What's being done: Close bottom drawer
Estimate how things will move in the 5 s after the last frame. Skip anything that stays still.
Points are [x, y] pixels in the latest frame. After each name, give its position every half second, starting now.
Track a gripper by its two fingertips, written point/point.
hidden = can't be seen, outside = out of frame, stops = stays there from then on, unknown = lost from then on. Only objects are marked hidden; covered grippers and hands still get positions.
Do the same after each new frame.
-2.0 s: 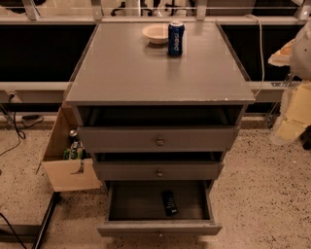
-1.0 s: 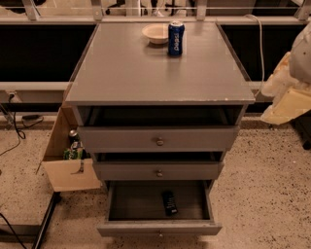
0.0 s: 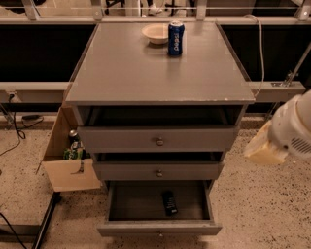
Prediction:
robot gripper with yellow fingers: [244, 155]/[246, 149] [234, 177]/[236, 171] [229, 194]/[230, 188] [225, 210]/[226, 204] [216, 225]/[217, 219] [207, 238]/[208, 234] [203, 243]/[204, 238] [202, 247]/[204, 242] outside outside outside

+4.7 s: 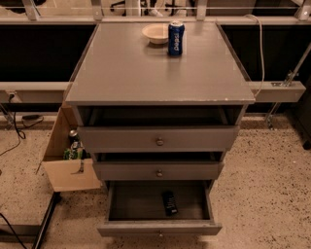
grey wooden drawer with round knob: [159, 208] [159, 208] [159, 208] [159, 208] [159, 208] [159, 208] [159, 208] [159, 207] [159, 205] [159, 202] [159, 200]
dark snack bar: [170, 203] [170, 203] [170, 203] [170, 203] [170, 203] [170, 203] [170, 203] [169, 202] [169, 198] [169, 194] [169, 193]
robot gripper with yellow fingers: outside outside [195, 247]/[197, 244] [193, 247]/[196, 243] [192, 245]/[195, 241] [192, 242]/[194, 238] [190, 237]/[193, 234] [189, 234]/[191, 231] [187, 231]/[190, 228] [185, 227]/[187, 223] [182, 224]/[184, 221]

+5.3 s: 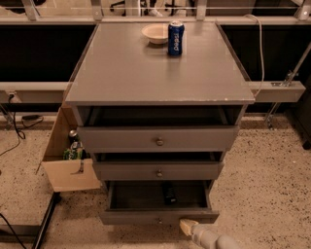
grey wooden drawer with round knob: [159, 200] [159, 198] [159, 198] [159, 198] [159, 197] [159, 195] [159, 194] [159, 192] [159, 189] stops
dark snack bar: [169, 193] [169, 190] [169, 190] [169, 189] [169, 187] [169, 185] [169, 182] [168, 178] [168, 174] [168, 174] hidden
robot gripper with yellow fingers: [180, 223]/[182, 219] [173, 220]/[174, 216] [173, 219]/[175, 216] [172, 218]/[174, 215] [172, 216]/[174, 213] [172, 214]/[174, 210] [170, 212]/[172, 209] [169, 209]/[171, 205] [167, 206]/[170, 202] [167, 202]/[169, 199] [167, 199]/[169, 196]

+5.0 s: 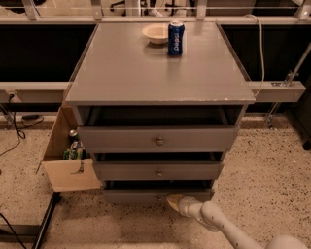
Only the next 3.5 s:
robot gripper with yellow fingers: [167, 199]/[169, 196] [167, 199]/[170, 196] [168, 200]/[171, 196] [170, 203]/[171, 199] [173, 211]/[173, 207] [172, 213]/[173, 209] [172, 213]/[172, 210] [169, 221]/[180, 202]

